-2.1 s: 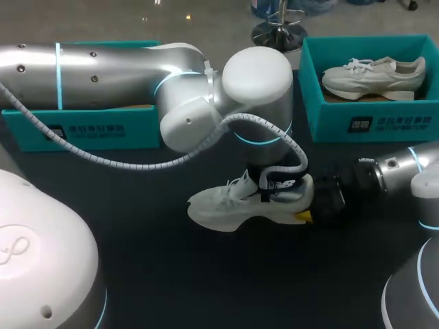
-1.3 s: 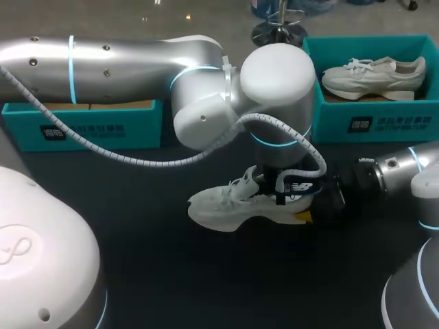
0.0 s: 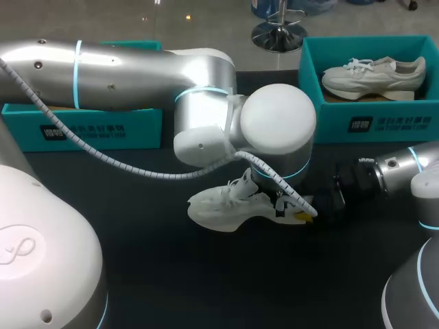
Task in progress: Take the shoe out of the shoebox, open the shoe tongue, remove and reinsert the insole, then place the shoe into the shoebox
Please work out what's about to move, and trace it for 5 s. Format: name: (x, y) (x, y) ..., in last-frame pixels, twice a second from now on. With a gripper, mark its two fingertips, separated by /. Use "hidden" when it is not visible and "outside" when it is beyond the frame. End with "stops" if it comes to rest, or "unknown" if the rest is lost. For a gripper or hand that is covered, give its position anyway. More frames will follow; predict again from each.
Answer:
black and blue insole: (268, 202) (273, 199) (294, 158) (314, 118) (299, 64) (272, 33) (262, 23) (257, 12) (252, 2) stops
robot's left gripper: (280, 189)/(280, 202) (283, 190)/(283, 202) (294, 190)/(294, 191) (333, 123)/(333, 125) (310, 28)/(311, 29) outside outside outside outside stops
robot's right gripper: (295, 216)/(289, 191) (295, 216)/(289, 191) (295, 216)/(289, 191) (295, 216)/(289, 191) (295, 216)/(289, 191) (295, 216)/(289, 191) (295, 216)/(289, 191) (295, 216)/(289, 191) (295, 216)/(289, 191) (296, 216)/(290, 187) (311, 203)/(305, 173)

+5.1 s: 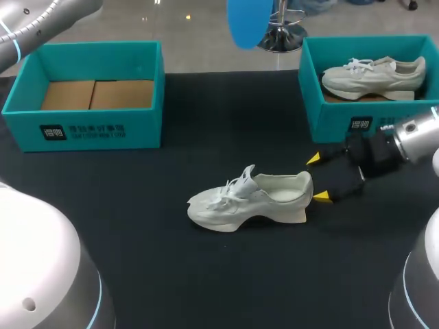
white sneaker: (251, 202) (251, 202) (251, 202) (251, 202) (251, 202) (251, 202) (251, 202) (251, 202) (251, 202) (252, 204) (258, 193)
robot's right gripper: (314, 199)/(308, 169) (319, 184)/(314, 154) (318, 185)/(312, 155) (320, 186)/(315, 155) (322, 186)/(317, 156) (314, 181)/(309, 151) (290, 178)/(289, 149) (288, 186)/(288, 158) (285, 193)/(285, 172) (289, 189)/(289, 187) (295, 171)/(295, 169)

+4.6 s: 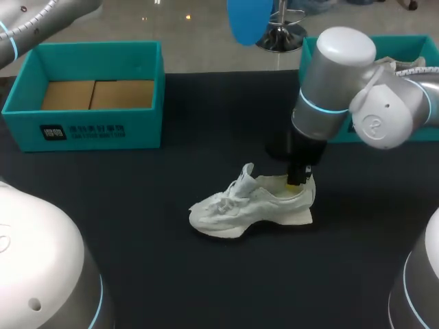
white sneaker: (252, 204) (259, 190) (264, 178) (265, 175) (274, 165) (282, 158) (286, 148) (284, 144) (287, 158) (282, 172) (279, 184)
robot's right gripper: (289, 187)/(289, 186) (297, 165)/(297, 163) (303, 155)/(302, 154) (302, 155)/(302, 154) (315, 159)/(316, 157) (321, 167)/(323, 166) (318, 165)/(321, 164) (307, 169)/(309, 169) (311, 182)/(313, 182) (306, 196)/(308, 196) (303, 208)/(305, 208)

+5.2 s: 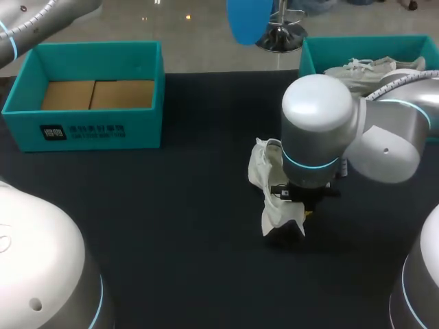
robot's right gripper: (301, 212)/(303, 212) (296, 212)/(308, 213) (291, 185)/(329, 192) (291, 137)/(327, 150) (291, 96)/(322, 115) (280, 80)/(301, 107) (276, 79)/(298, 107) (278, 84)/(294, 117) (262, 70)/(269, 107) (249, 65)/(250, 102) (250, 72)/(252, 108)

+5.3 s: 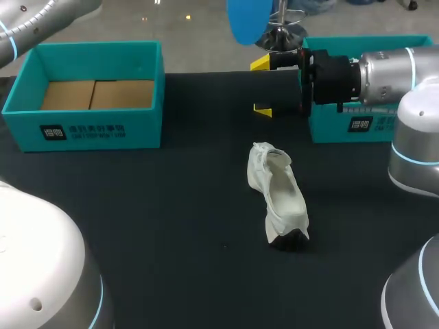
black and blue insole: (250, 0) (245, 2) (219, 33) (211, 48) (208, 57) (208, 63) (204, 82) (225, 96) (244, 106) (248, 101) (247, 96)
robot's left gripper: outside outside (204, 5)/(204, 5) (194, 48)/(194, 49) (193, 50)/(193, 51) (196, 55)/(196, 56) (185, 84)/(185, 85) (209, 102)/(208, 103) (235, 108)/(234, 109) (235, 103)/(235, 104) (235, 94)/(229, 105)
robot's right gripper: (250, 69)/(253, 105) (251, 69)/(254, 105) (250, 69)/(253, 105) (250, 69)/(253, 105) (250, 69)/(253, 105) (250, 69)/(253, 105) (250, 69)/(253, 105) (250, 69)/(253, 105) (250, 71)/(253, 104) (251, 84)/(252, 91) (252, 87)/(252, 89)

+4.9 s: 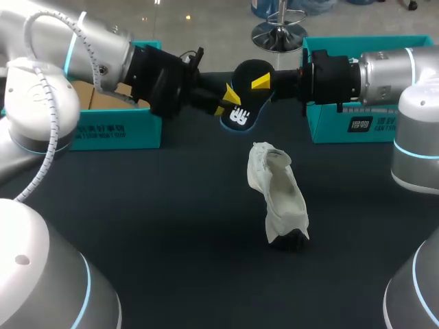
black and blue insole: (248, 95) (247, 101) (247, 101) (247, 101) (255, 104) (264, 107) (270, 110) stops
robot's left gripper: (237, 102)/(234, 108) (206, 48)/(189, 78) (201, 31)/(173, 56) (224, 38)/(189, 53) (244, 36)/(202, 45) (246, 35)/(203, 43) (245, 35)/(203, 43) (229, 24)/(190, 43) (203, 61)/(174, 92) (183, 66)/(169, 102) (182, 67)/(171, 103)
robot's right gripper: (252, 87)/(252, 89) (252, 87)/(252, 89) (252, 87)/(252, 89) (252, 87)/(252, 89) (251, 88)/(251, 90) (266, 96)/(267, 98) (270, 93)/(271, 94) stops

